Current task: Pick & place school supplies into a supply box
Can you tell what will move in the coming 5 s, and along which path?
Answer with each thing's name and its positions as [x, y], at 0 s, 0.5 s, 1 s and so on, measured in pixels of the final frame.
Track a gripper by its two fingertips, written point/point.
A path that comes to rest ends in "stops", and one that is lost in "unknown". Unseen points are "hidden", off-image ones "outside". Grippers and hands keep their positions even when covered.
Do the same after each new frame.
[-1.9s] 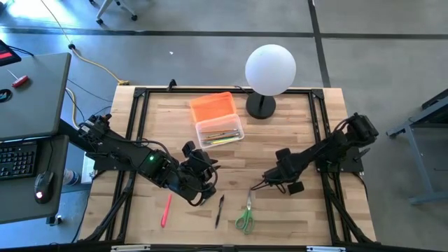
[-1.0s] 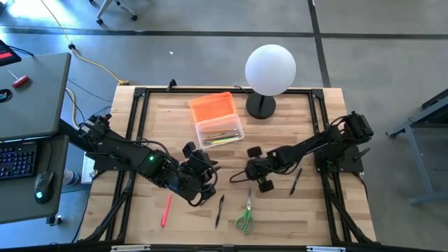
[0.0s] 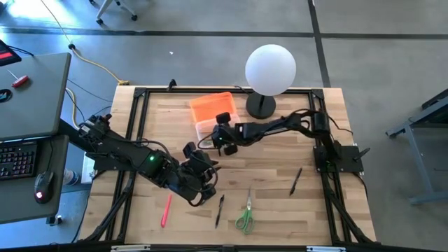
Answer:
black pen: [296, 181] [296, 181] [296, 181] [296, 181] hidden hidden hidden hidden hidden hidden [262, 160]
robot's right gripper: [219, 131]/[219, 130] [222, 125]/[222, 122] [252, 147]/[251, 143] [280, 180]/[279, 176] [296, 187]/[294, 183] [291, 186]/[289, 182] [270, 185]/[269, 180] [280, 179]/[279, 178] [287, 180]/[285, 177] [280, 181]/[279, 181] [259, 165]/[259, 165]

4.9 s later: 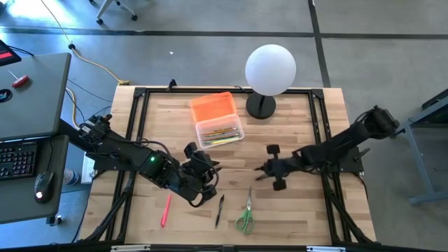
black pen: [267, 167] [246, 134] hidden hidden [221, 131] stops
pink pen: [166, 211] [166, 211] [166, 211] [166, 211] [166, 211] hidden hidden hidden [166, 211] [166, 211] [186, 188]
robot's left gripper: [219, 162]/[222, 168] [219, 162]/[222, 168] [218, 161]/[220, 167] [217, 161]/[220, 166] [204, 157]/[207, 162] [180, 189]/[184, 192] [167, 212]/[171, 213] [164, 206]/[169, 208] [163, 208]/[167, 210] [164, 205]/[168, 207] [191, 186]/[191, 186]
robot's right gripper: [261, 170]/[261, 169] [240, 135]/[240, 134] [218, 133]/[218, 133] [217, 134]/[216, 131] [224, 127]/[224, 124] [245, 141]/[246, 137] [251, 152]/[251, 147] stops

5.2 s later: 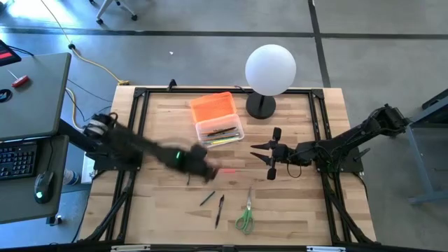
pink pen: [219, 170] hidden hidden hidden [302, 146] [295, 147] [286, 147] [282, 145] [281, 144] hidden hidden
robot's left gripper: [206, 162]/[206, 162] [217, 133]/[218, 133] [218, 133]/[219, 134] [220, 142]/[220, 142] [220, 144]/[220, 145] [220, 144]/[221, 145] [220, 144]/[221, 145] [220, 144]/[221, 145] [220, 144]/[221, 145] [223, 143]/[224, 144] [226, 130]/[227, 131]
robot's right gripper: [250, 152]/[251, 148] [258, 146]/[259, 143] [268, 136]/[271, 133] [291, 140]/[294, 139] [299, 142]/[302, 140] [297, 143]/[298, 143] [277, 142]/[278, 141] [274, 141]/[276, 139] [274, 140]/[277, 139] [268, 138]/[269, 138] [234, 133]/[234, 132]

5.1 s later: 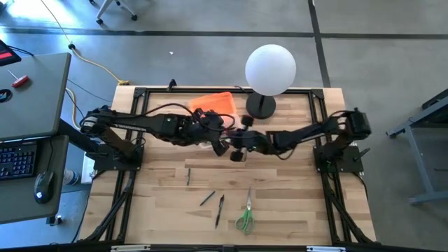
robot's left gripper: [224, 127]/[225, 129] [213, 117]/[215, 118] [203, 124]/[205, 126] [182, 168]/[184, 168] [187, 174]/[188, 175] [189, 172]/[191, 173] [193, 169]/[194, 170] [192, 172]/[193, 173] [187, 166]/[193, 169] [185, 170]/[192, 172] [185, 172]/[192, 173]
robot's right gripper: [227, 133]/[227, 132] [209, 131]/[209, 131] [209, 133]/[209, 128] [217, 139]/[217, 135] [232, 142]/[232, 137] [239, 142]/[239, 137] stops

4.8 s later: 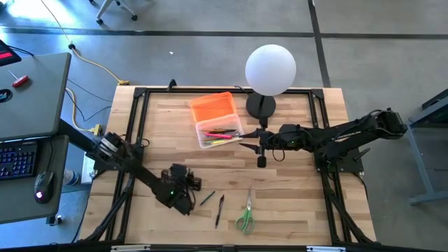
robot's left gripper: [185, 171]/[192, 173] [185, 172]/[192, 174] [186, 171]/[193, 173] [190, 169]/[191, 170] [193, 161]/[194, 161] [201, 131]/[202, 131] [226, 122]/[227, 122] [224, 124]/[227, 126] [229, 120]/[232, 123] [207, 120]/[210, 124] [198, 172]/[202, 178]
robot's right gripper: [239, 143]/[240, 137] [239, 143]/[240, 138] [241, 145]/[241, 140] [241, 146]/[242, 141] [241, 147]/[242, 143] [243, 151]/[244, 147] [244, 161]/[244, 156] [243, 165]/[243, 161] [242, 166]/[242, 162] [242, 167]/[242, 163] [243, 175]/[243, 170]

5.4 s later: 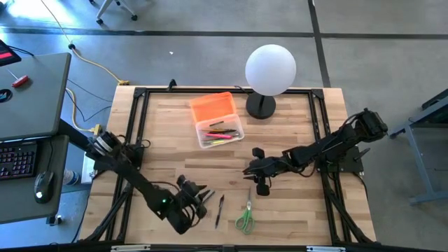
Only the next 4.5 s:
robot's left gripper: [207, 186]/[210, 191] [212, 192]/[215, 197] [212, 192]/[215, 197] [211, 191]/[214, 196] [210, 189]/[213, 193] [210, 189]/[211, 190] [215, 165]/[216, 166] [221, 131]/[222, 132] [220, 123]/[224, 126] [233, 117]/[237, 121]
robot's right gripper: [243, 178]/[243, 173] [242, 178]/[242, 174] [241, 178]/[241, 174] [241, 178]/[241, 174] [241, 179]/[241, 174] [241, 179]/[241, 174] [241, 178]/[241, 174] [241, 178]/[241, 173] [242, 181]/[241, 176] [239, 198]/[237, 194]

